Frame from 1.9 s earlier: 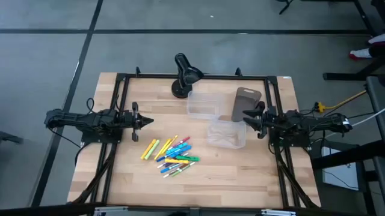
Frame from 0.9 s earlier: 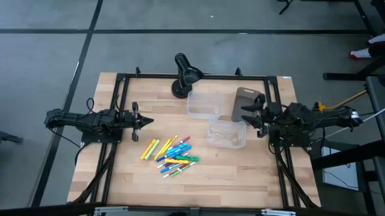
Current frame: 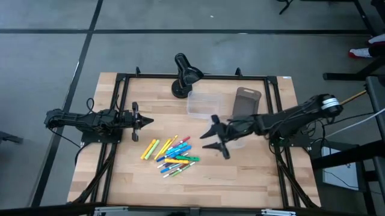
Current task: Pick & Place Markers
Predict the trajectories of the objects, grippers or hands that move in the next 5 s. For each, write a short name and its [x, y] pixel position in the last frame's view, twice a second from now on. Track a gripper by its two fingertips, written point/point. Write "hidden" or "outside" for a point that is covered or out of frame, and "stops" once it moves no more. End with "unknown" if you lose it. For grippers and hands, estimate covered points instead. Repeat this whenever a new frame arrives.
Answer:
green marker: [187, 158] [187, 158] [187, 158] [187, 158] [187, 158] [187, 158] [187, 158] [187, 158] [187, 158] [182, 156] [173, 153]
robot's right gripper: [202, 147]/[200, 138] [193, 166]/[191, 158] [191, 165]/[190, 157] [191, 162]/[190, 154] [190, 159]/[190, 152] [190, 160]/[189, 155] [190, 160]/[190, 155] [188, 160]/[188, 155] [188, 159]/[187, 156] [184, 159]/[184, 156] [172, 157]/[172, 154]

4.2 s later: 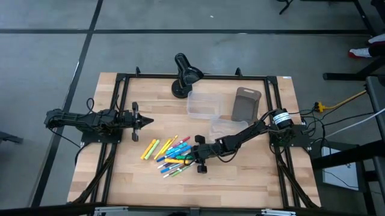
green marker: [187, 158] [178, 155] [170, 152] [161, 149] [172, 126] [185, 113] hidden hidden hidden hidden hidden
robot's right gripper: [188, 159]/[187, 156] [180, 158]/[180, 155] [167, 156]/[167, 153] [164, 148]/[163, 145] [175, 126]/[175, 122] [187, 112]/[188, 109] [200, 107]/[201, 104] [207, 107]/[208, 105] [215, 104]/[215, 101] [217, 103]/[218, 100] [210, 105]/[211, 103]

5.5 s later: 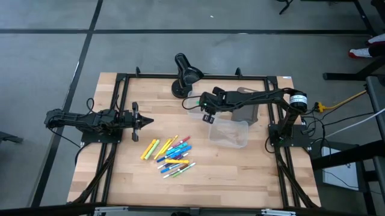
robot's right gripper: [206, 106]/[207, 104] [202, 105]/[203, 101] [201, 104]/[203, 101] [192, 106]/[194, 103] [184, 118]/[186, 114] [182, 139]/[182, 135] [178, 155]/[178, 151] [176, 163]/[176, 158] [176, 161]/[176, 157] [175, 166]/[175, 161] [173, 165]/[173, 161]

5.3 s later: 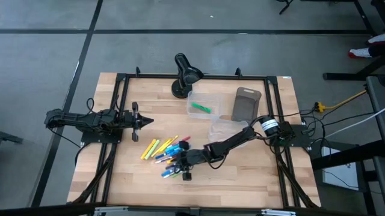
thick yellow marker: [178, 158] [179, 153] [179, 152] [179, 151] [179, 151] [179, 151] [175, 146] [170, 140] [173, 130] [177, 120] [191, 110]
thick blue marker: [180, 150] [178, 146] [178, 144] [178, 144] [178, 143] [178, 142] hidden hidden hidden [178, 142] [178, 142]
light blue marker: [176, 147] [175, 142] [174, 141] [174, 140] [174, 139] [173, 138] hidden hidden hidden hidden [173, 137]
red-capped pen: [179, 143] [178, 139] [177, 138] [177, 137] [176, 135] [176, 134] [176, 134] [176, 134] hidden hidden [176, 134]
robot's right gripper: [171, 166]/[171, 162] [174, 160]/[174, 156] [172, 158]/[172, 153] [175, 153]/[175, 149] [177, 152]/[177, 148] [175, 150]/[175, 148] [167, 150]/[167, 147] [162, 142]/[161, 139] [162, 132]/[162, 129] [173, 117]/[173, 114] [188, 108]/[188, 106]

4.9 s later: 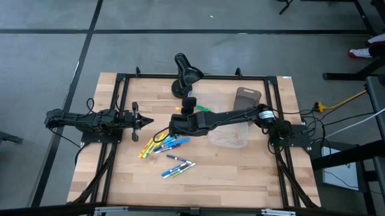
thick yellow marker: [188, 111] [202, 107] hidden hidden hidden hidden hidden hidden hidden hidden [208, 100]
robot's right gripper: [184, 109]/[184, 107] [198, 105]/[199, 103] [203, 104]/[204, 101] [210, 102]/[211, 100] [214, 102]/[215, 100] [214, 102]/[216, 100] [210, 97]/[211, 95] [207, 96]/[208, 94] [201, 100]/[202, 98] stops

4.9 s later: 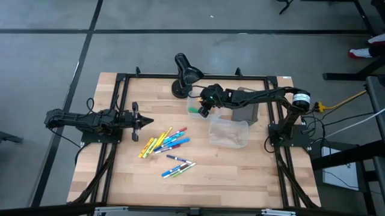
red-capped pen: [176, 134] [176, 134] [176, 134] [176, 134] [176, 134] [176, 134] [176, 134] [176, 134] [175, 132] [171, 127] [171, 127]
robot's right gripper: [200, 100]/[202, 97] [191, 102]/[192, 98] [183, 116]/[184, 112] [180, 130]/[180, 126] [179, 140]/[179, 136] [180, 145]/[179, 140] [180, 142]/[179, 137] [181, 141]/[180, 137] [182, 142]/[181, 138] [179, 140]/[179, 137] [172, 138]/[172, 135]

